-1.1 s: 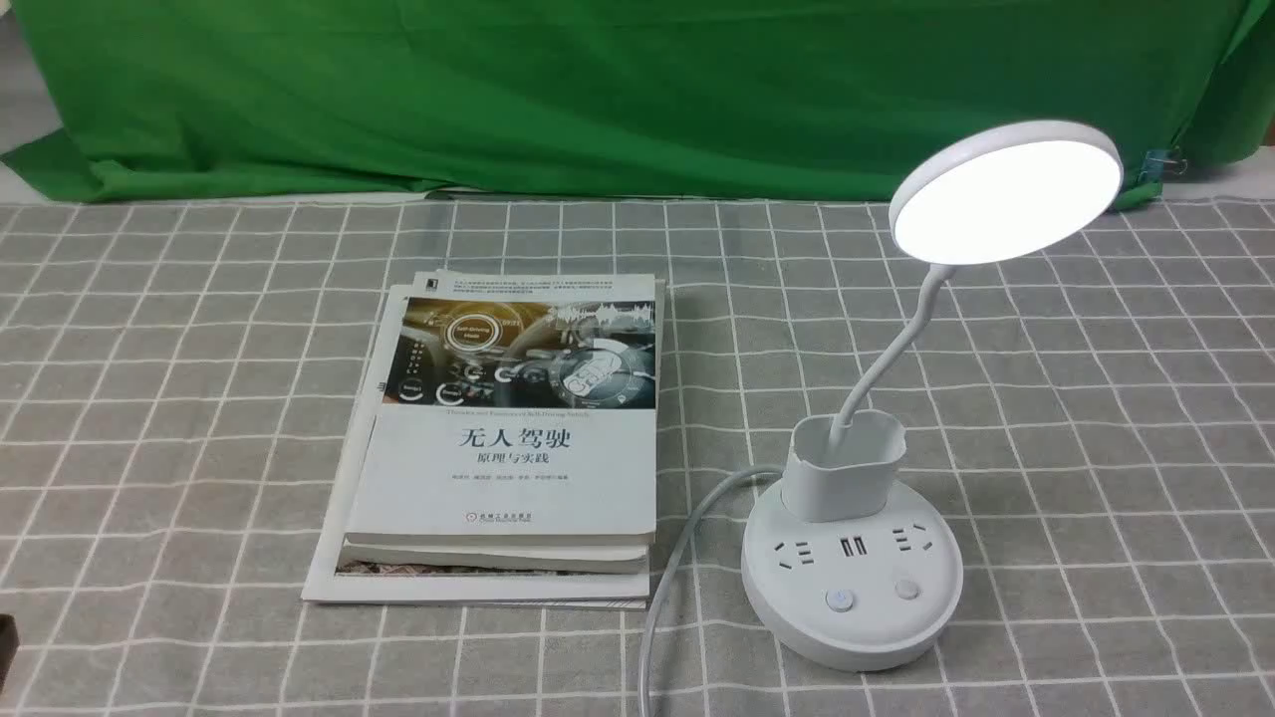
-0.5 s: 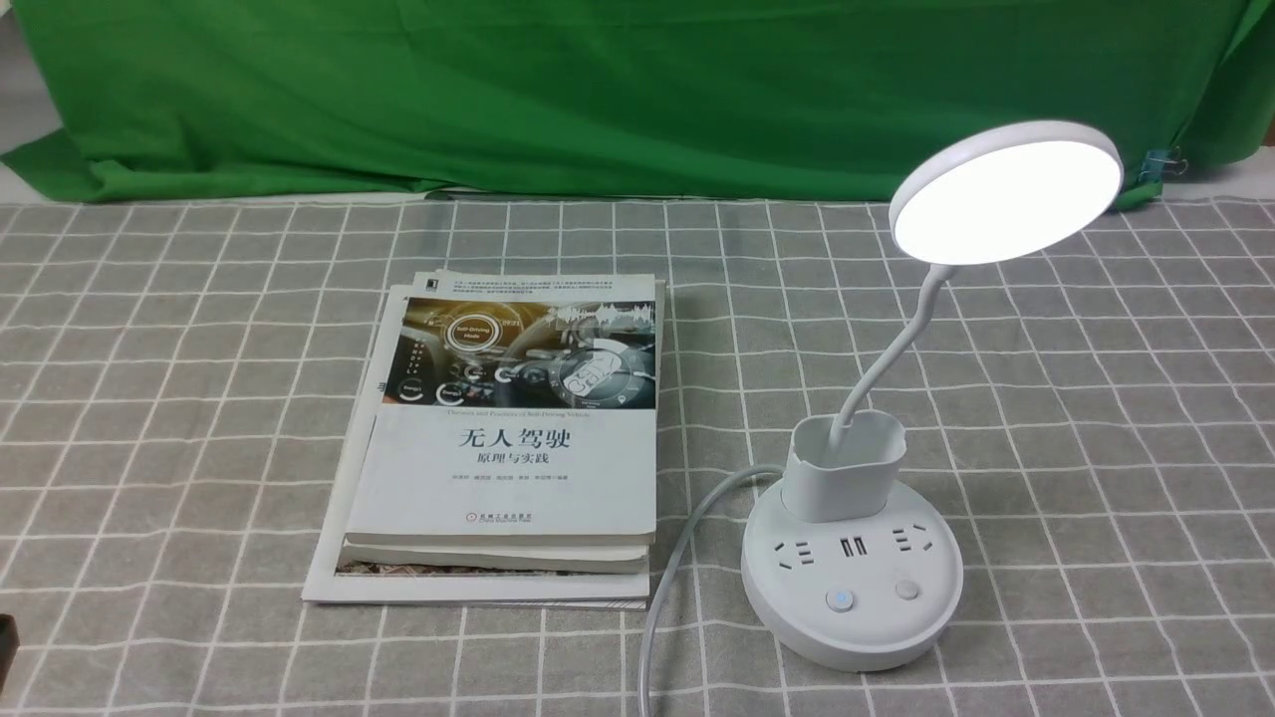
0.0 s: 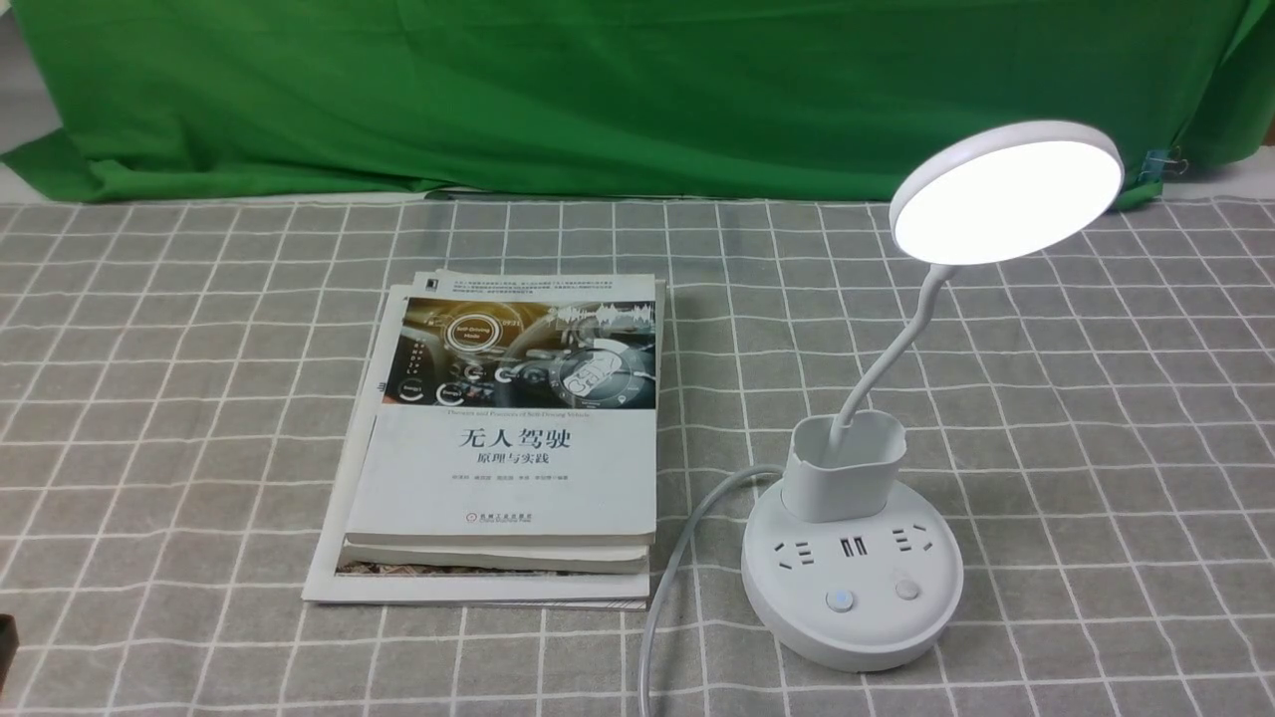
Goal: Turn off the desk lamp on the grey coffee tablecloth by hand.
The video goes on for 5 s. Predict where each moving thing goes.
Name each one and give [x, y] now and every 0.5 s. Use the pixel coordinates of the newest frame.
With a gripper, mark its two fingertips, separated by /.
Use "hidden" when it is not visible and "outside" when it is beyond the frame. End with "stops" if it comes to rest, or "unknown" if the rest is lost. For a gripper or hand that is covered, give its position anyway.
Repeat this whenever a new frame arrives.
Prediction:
robot's right gripper: outside outside [1235, 547]/[1245, 547] [1055, 570]/[1063, 568] [943, 551]/[949, 547] [904, 574]/[908, 572] [904, 541]/[909, 538] [900, 565]/[905, 562] [929, 514]/[934, 512] [1167, 519]/[1173, 517] [1264, 500]/[1271, 498]

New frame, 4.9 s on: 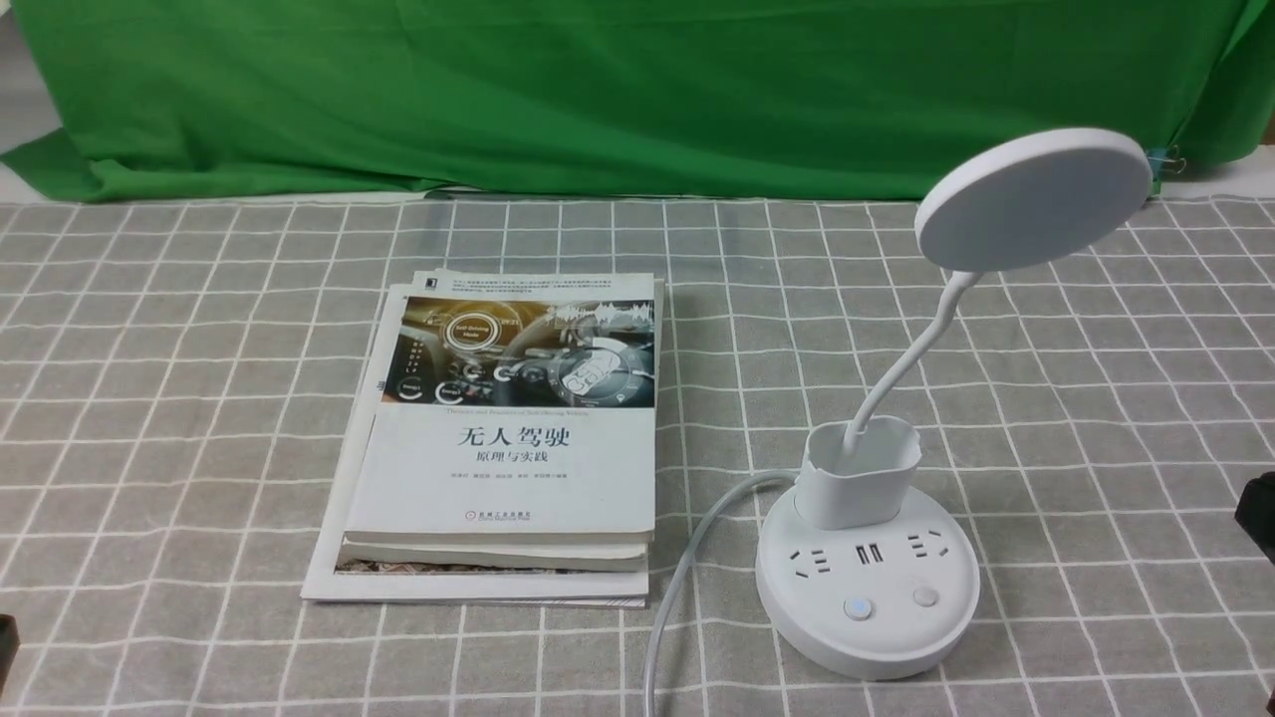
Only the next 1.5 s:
robot's right gripper: [1263, 501]/[1270, 498] outside outside outside

